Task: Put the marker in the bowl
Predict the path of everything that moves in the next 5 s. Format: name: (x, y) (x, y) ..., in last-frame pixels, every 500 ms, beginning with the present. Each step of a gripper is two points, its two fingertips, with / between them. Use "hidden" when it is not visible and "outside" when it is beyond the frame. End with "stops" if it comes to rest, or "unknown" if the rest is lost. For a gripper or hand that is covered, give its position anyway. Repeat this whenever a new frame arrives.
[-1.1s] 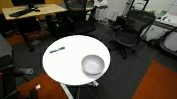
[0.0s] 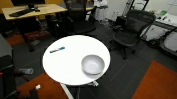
gripper: outside (5, 37)/(5, 29) (24, 39)/(22, 32) (36, 42)/(33, 35) (44, 43)/(41, 37) (48, 45)/(46, 40) (52, 48)/(50, 42) (55, 50)/(52, 45) (56, 51)/(53, 46) (56, 52)/(54, 47) (57, 52)/(55, 50)

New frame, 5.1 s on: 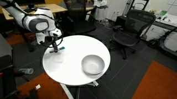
teal-capped marker: (57, 50) (59, 47) (62, 45) (68, 40) (76, 39) (82, 44) (88, 49) (93, 54) (92, 58) (92, 65) (92, 66)
gripper: (57, 52)/(55, 50) (57, 51)/(56, 50) (60, 47)/(60, 46) (67, 42)/(66, 41) (75, 41)/(75, 40) (84, 44)/(83, 42) (90, 50)/(90, 49) (91, 57)/(91, 55) (90, 60)/(90, 59) (92, 62)/(90, 56) (94, 58)/(91, 49)

